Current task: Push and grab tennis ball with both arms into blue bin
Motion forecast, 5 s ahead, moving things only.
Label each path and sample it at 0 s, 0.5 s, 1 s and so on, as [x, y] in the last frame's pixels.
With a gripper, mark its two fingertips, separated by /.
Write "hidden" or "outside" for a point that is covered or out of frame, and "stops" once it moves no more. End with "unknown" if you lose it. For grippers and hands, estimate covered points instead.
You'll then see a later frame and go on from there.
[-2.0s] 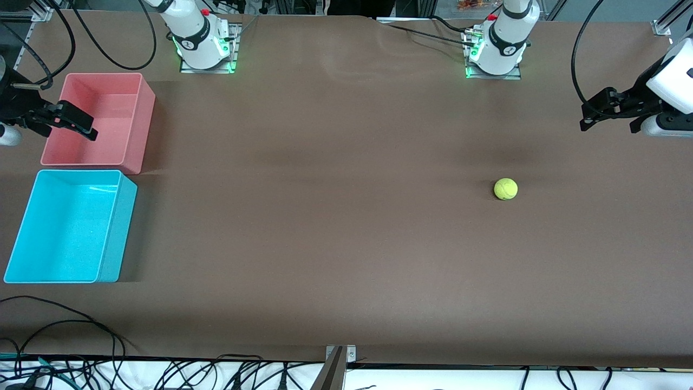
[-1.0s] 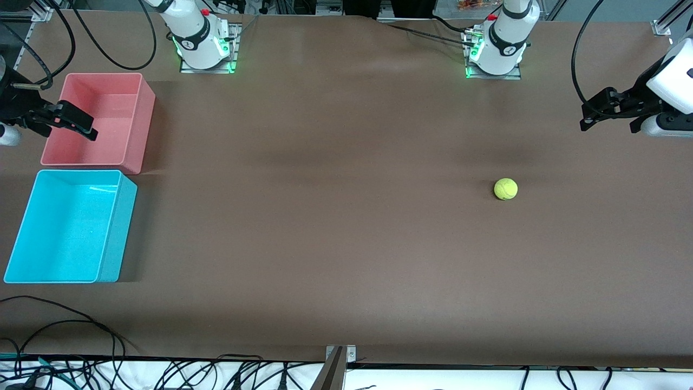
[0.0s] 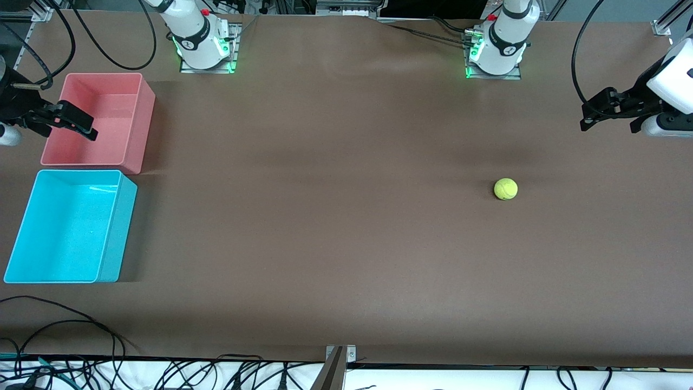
robot's left gripper: [584, 126]/[630, 128] [584, 126]/[630, 128] [584, 126]/[630, 128] [587, 126]/[632, 128] [588, 127]/[633, 128] [572, 127]/[616, 130] [552, 154]/[591, 156] [539, 174]/[574, 178] [523, 191]/[548, 194] [529, 190]/[530, 190] [529, 191]/[529, 191]

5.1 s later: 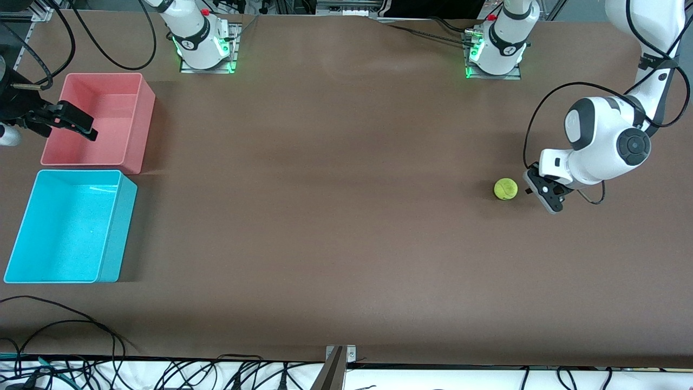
yellow-green tennis ball: [506, 188] [506, 188] [506, 188] [506, 188] [505, 188] [505, 188] [466, 185] [418, 180] [365, 176] [295, 174] [236, 176]
robot's left gripper: [530, 191]/[530, 191] [536, 197]/[536, 197] [531, 200]/[531, 201] [525, 199]/[525, 199] [521, 194]/[521, 194] [519, 194]/[519, 194] [520, 193]/[520, 193] [456, 188]/[456, 189] [456, 192]/[456, 192] stops
robot's right gripper: [51, 134]/[93, 137] [51, 134]/[93, 137] [51, 134]/[93, 137] [51, 134]/[93, 137] [51, 134]/[93, 137] [51, 134]/[93, 137] [51, 134]/[93, 137] [51, 134]/[93, 137] [54, 134]/[95, 137] [84, 144]/[123, 144] [99, 145]/[137, 144]

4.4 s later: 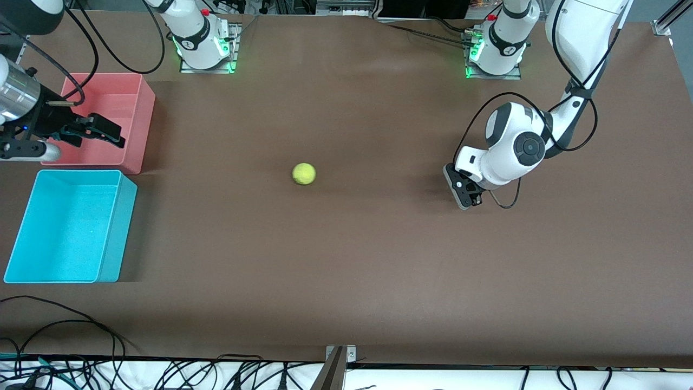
yellow-green tennis ball: [304, 173] [246, 176] [197, 181] [156, 189] [152, 195] [163, 199] [169, 200] [170, 200] [167, 201] [137, 197] [116, 193]
robot's left gripper: [456, 192]/[456, 192] [455, 191]/[456, 192] [478, 189]/[489, 207] [510, 185]/[533, 210] [551, 170]/[581, 196] [571, 144]/[609, 165] [602, 105]/[648, 122] [596, 100]/[643, 114] [600, 101]/[647, 114] stops
robot's right gripper: [82, 143]/[121, 144] [96, 144]/[135, 144] [115, 150]/[151, 150] [132, 179]/[168, 177] [137, 196]/[171, 193] [140, 201]/[173, 198] [145, 203]/[177, 200] [152, 200]/[181, 198] [156, 202]/[177, 200] [129, 199]/[152, 197] [81, 188]/[102, 185]

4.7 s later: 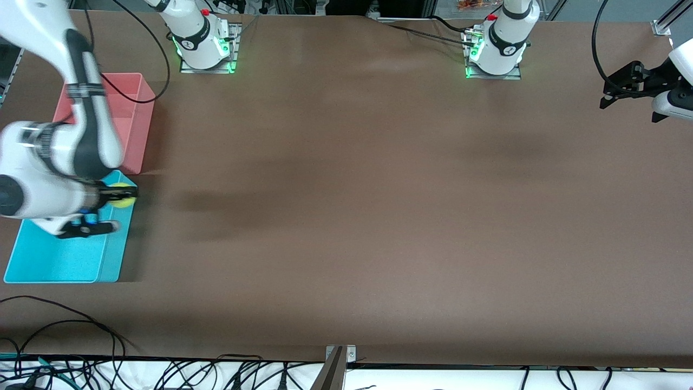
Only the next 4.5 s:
yellow-green tennis ball: [122, 195] [113, 192] [104, 190] stops
robot's right gripper: [109, 195]/[132, 193] [83, 188]/[103, 185] [92, 188]/[110, 184] [88, 190]/[114, 185] [76, 196]/[104, 191] [51, 198]/[83, 194] [32, 187]/[68, 190] [4, 151]/[46, 157] [33, 148]/[73, 155] [38, 147]/[77, 155]

